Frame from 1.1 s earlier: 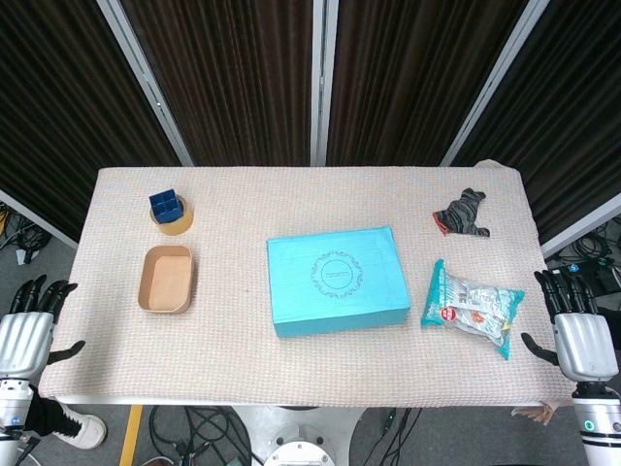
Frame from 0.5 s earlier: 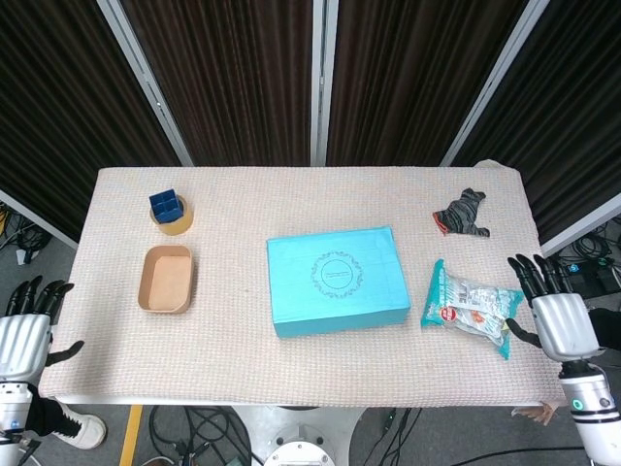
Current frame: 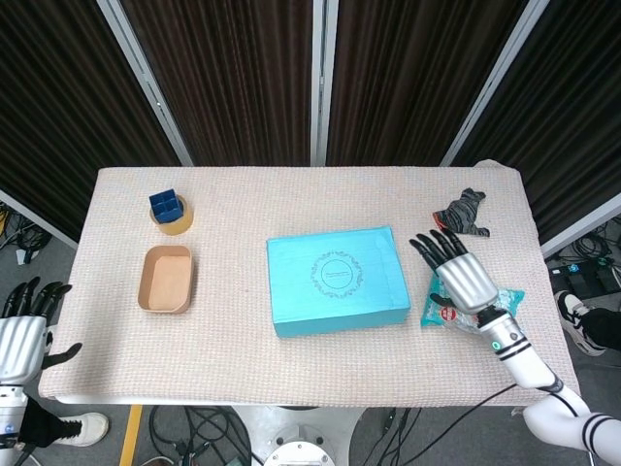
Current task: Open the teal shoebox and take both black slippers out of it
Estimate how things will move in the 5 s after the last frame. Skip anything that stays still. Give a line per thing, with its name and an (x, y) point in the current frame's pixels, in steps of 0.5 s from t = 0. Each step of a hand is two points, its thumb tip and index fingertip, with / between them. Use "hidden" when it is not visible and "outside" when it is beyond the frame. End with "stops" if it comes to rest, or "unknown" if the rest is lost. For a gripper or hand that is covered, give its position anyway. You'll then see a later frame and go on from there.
teal shoebox: (338, 281) (320, 279) (310, 278) (308, 277) (301, 276) (308, 260) (328, 234) (327, 240) stops
left robot hand: (82, 345)/(72, 285) (80, 346)/(70, 287) (81, 347)/(72, 288) (82, 350)/(73, 291) (86, 348)/(78, 289) (89, 347)/(81, 288) (91, 344)/(83, 285) (94, 340)/(86, 281) (96, 339)/(89, 281) (91, 341)/(83, 282) (90, 341)/(81, 283)
right robot hand: (431, 295)/(409, 241) (391, 310)/(362, 262) (386, 310)/(357, 265) (375, 298)/(347, 261) (368, 297)/(343, 269) (377, 269)/(368, 247) (402, 223)/(418, 220) (427, 213)/(447, 185) (370, 265)/(368, 210) (329, 289)/(305, 244) (310, 289)/(284, 254)

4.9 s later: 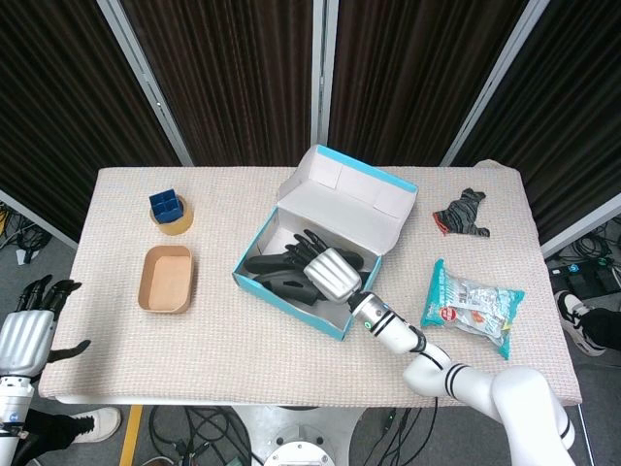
black slipper: (308, 284) (296, 273) (360, 240) (425, 254) (425, 255) (426, 255) (426, 255) (426, 255) (427, 254) (430, 250) (430, 249)
black slipper: (305, 260) (305, 261) (304, 264) (304, 262) (304, 262) (304, 262) (304, 262) (304, 263) (308, 263) (308, 253) (266, 236)
left robot hand: (90, 342)/(81, 283) (91, 340)/(82, 282) (97, 335)/(89, 278) (105, 328)/(100, 270) (130, 311)/(132, 253) (198, 289)/(213, 233) (262, 281)/(283, 233) (281, 285)/(297, 243) (281, 278)/(294, 246) (283, 275)/(289, 247) (242, 267)/(238, 239)
right robot hand: (311, 290)/(285, 255) (304, 282)/(279, 250) (375, 253)/(356, 213) (445, 274)/(432, 224) (462, 278)/(453, 218) (483, 276)/(481, 210) (498, 274)/(500, 205) (502, 277)/(507, 207) (510, 276)/(517, 207) (511, 277)/(522, 208) (510, 279)/(524, 210)

